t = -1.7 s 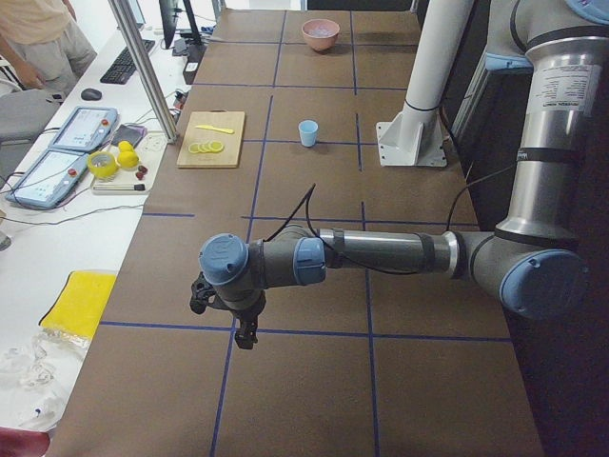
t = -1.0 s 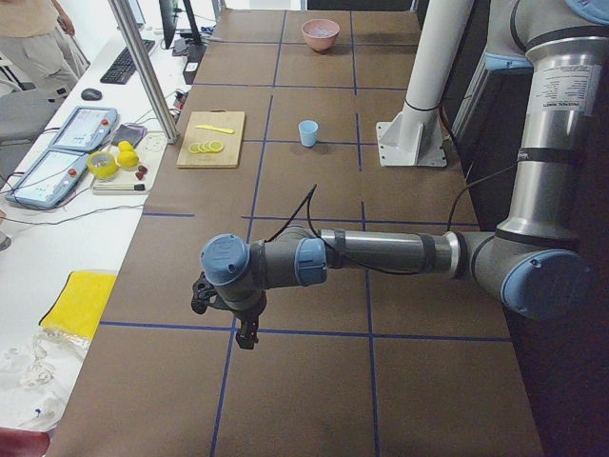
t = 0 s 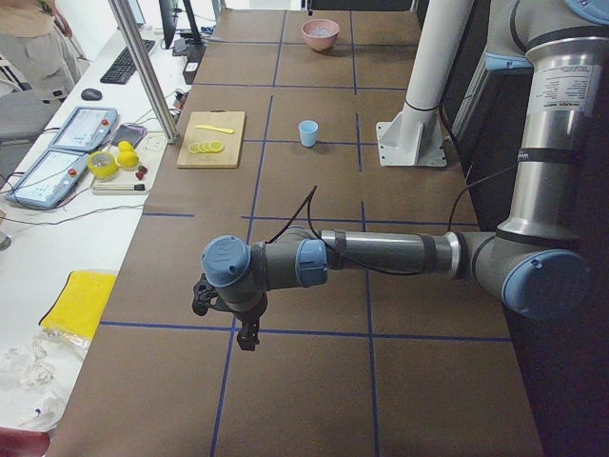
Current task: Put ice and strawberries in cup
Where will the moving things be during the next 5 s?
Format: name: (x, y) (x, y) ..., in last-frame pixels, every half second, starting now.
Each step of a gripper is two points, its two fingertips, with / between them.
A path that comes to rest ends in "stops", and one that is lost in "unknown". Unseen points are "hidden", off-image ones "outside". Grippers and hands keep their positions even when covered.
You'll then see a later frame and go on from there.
clear ice cube: (316, 33) (316, 33) (316, 33) (316, 33) (316, 33) (316, 33) (315, 33) (314, 32) (308, 24) (302, 16) (294, 18)
right gripper: (310, 15)/(306, 10) (314, 21)/(308, 15) (317, 27)/(309, 19) (317, 29)/(310, 22) (318, 32)/(311, 26) (318, 34)/(311, 29) (316, 34)/(312, 30) (314, 33)/(312, 30) (308, 25)/(306, 22) (302, 16)/(300, 14) (294, 18)/(293, 16)

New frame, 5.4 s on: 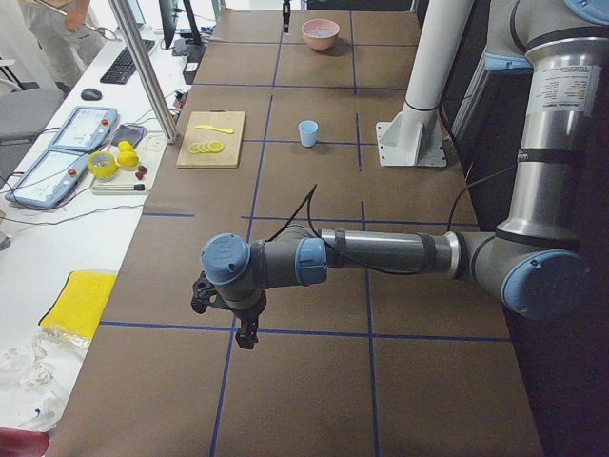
clear ice cube: (286, 32) (293, 56) (299, 78) (304, 98) (307, 112) (308, 122) hidden hidden hidden hidden hidden
right gripper: (285, 32)/(286, 30) (292, 56)/(292, 54) (297, 78)/(297, 76) (302, 99)/(302, 96) (306, 112)/(306, 110) (308, 122)/(308, 119) (305, 121)/(306, 117) (302, 113)/(303, 107) (302, 79)/(298, 71) (301, 45)/(294, 35) (307, 37)/(298, 28)

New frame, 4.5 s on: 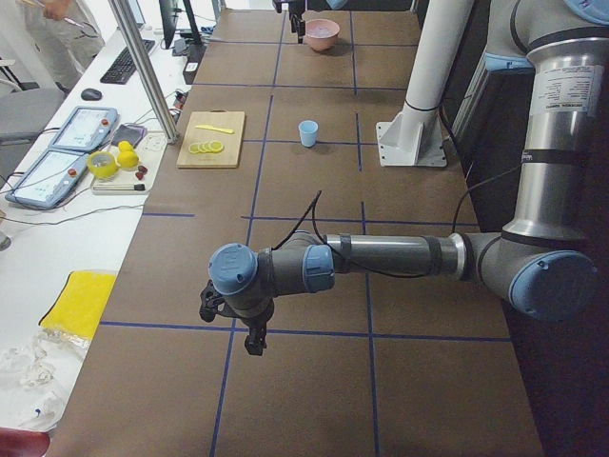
right gripper: (301, 43)/(294, 33) (307, 36)/(299, 28) (314, 30)/(303, 23) (321, 24)/(308, 18) (324, 22)/(310, 18) (327, 21)/(311, 19) (329, 22)/(313, 20) (329, 23)/(313, 21) (328, 26)/(313, 22) (328, 28)/(314, 25) (330, 30)/(314, 28)

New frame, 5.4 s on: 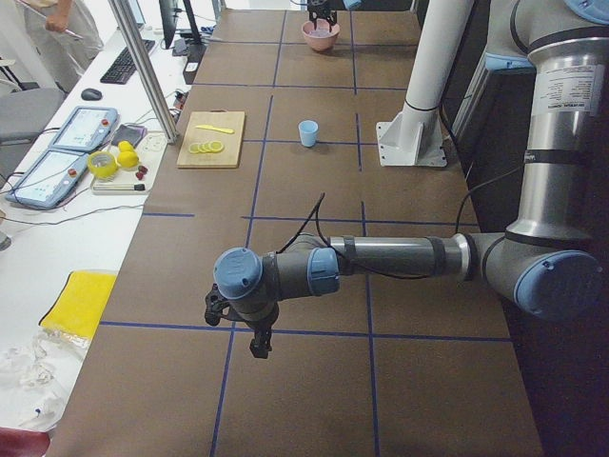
clear ice cube: (324, 33) (324, 33) (324, 33) (322, 30) (319, 25) (317, 21) (311, 27) (303, 46) (305, 76) (307, 103) (307, 119)
right gripper: (331, 32)/(315, 30) (328, 33)/(317, 31) (325, 33)/(319, 32) (322, 30)/(318, 29) (320, 26)/(316, 24) (317, 22)/(314, 20) (309, 28)/(308, 26) (301, 47)/(300, 45) (303, 76)/(303, 74) (304, 104)/(305, 101) (304, 120)/(305, 117)

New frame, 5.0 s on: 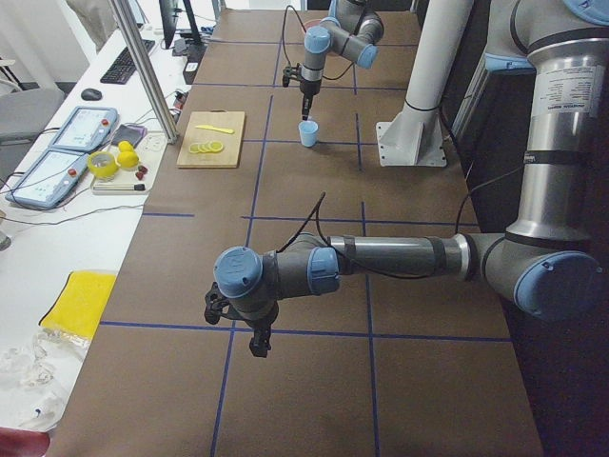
right gripper: (304, 120)/(305, 117) (303, 119)/(304, 115) (302, 119)/(303, 114) (300, 112)/(300, 106) (294, 79)/(292, 71) (292, 49)/(287, 40) (304, 37)/(298, 28) (317, 26)/(309, 17) (319, 27)/(314, 20) (321, 30)/(317, 24) (321, 30)/(319, 26)

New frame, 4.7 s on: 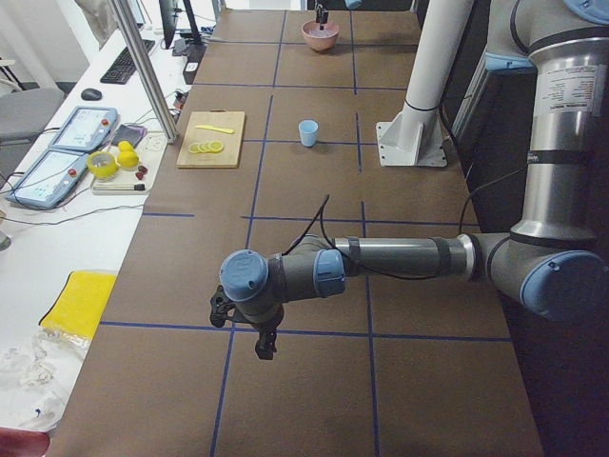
clear ice cube: (321, 30) (321, 30) (321, 30) (314, 27) (303, 27) (290, 38) (290, 65) (300, 91) (307, 110) (307, 118) hidden
right gripper: (322, 30)/(319, 26) (321, 30)/(319, 27) (320, 30)/(319, 27) (313, 27)/(312, 24) (303, 28)/(302, 25) (290, 39)/(290, 36) (290, 66)/(290, 63) (299, 92)/(299, 89) (306, 110)/(306, 108) (306, 120)/(307, 117) (306, 122)/(307, 118)

